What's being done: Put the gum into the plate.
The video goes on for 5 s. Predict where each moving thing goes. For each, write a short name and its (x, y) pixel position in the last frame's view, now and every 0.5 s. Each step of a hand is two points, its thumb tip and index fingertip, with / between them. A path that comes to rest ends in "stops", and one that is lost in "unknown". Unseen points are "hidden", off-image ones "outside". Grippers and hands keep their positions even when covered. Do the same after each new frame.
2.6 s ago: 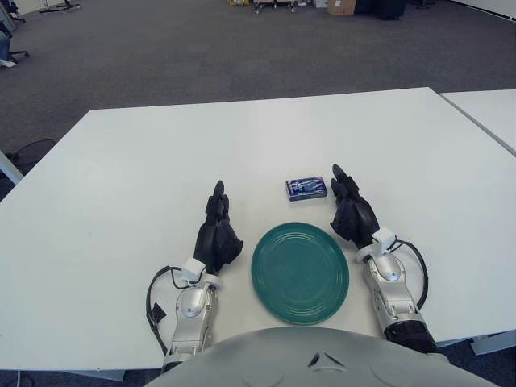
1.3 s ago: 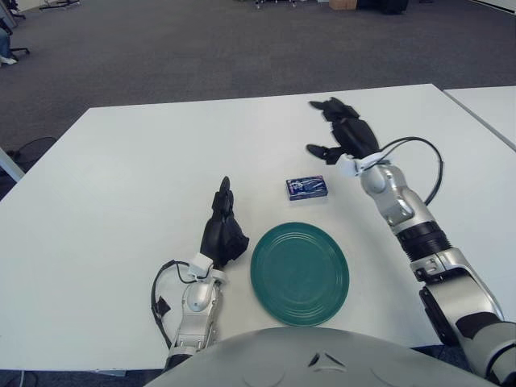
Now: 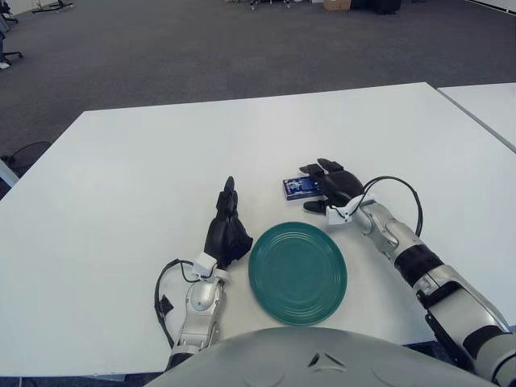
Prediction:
blue gum pack: (306, 188) (306, 188) (308, 189) (315, 191) (335, 194) (335, 197) (322, 201) (310, 206) (303, 243) (302, 267) (298, 271)
right robot hand: (305, 206)/(301, 168) (300, 200)/(297, 167) (308, 203)/(299, 172) (319, 205)/(305, 177) (342, 209)/(321, 180) (342, 213)/(318, 183) (330, 220)/(305, 188) (318, 227)/(292, 193) (316, 263)/(283, 228) (320, 282)/(279, 251) (317, 285)/(277, 255)

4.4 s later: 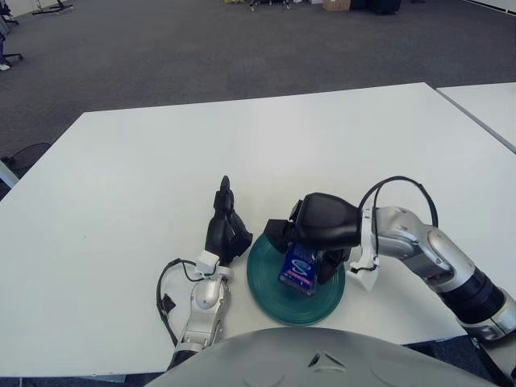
blue gum pack: (302, 266) (300, 271) (289, 273) (285, 274) stops
left robot hand: (251, 235)/(226, 177) (251, 235)/(227, 177) (244, 229)/(222, 174) (238, 227)/(218, 173) (232, 227)/(214, 176) (243, 231)/(227, 174) (247, 232)/(229, 175) (244, 231)/(227, 174) (246, 232)/(231, 175) (242, 234)/(225, 177) (239, 236)/(219, 180)
right robot hand: (320, 281)/(280, 249) (318, 286)/(278, 256) (309, 282)/(270, 248) (306, 282)/(262, 243) (305, 283)/(253, 239) (300, 247)/(260, 198) (314, 196)/(295, 154) (359, 203)/(350, 156) (358, 216)/(350, 171) (348, 219)/(347, 168) (342, 218)/(347, 164)

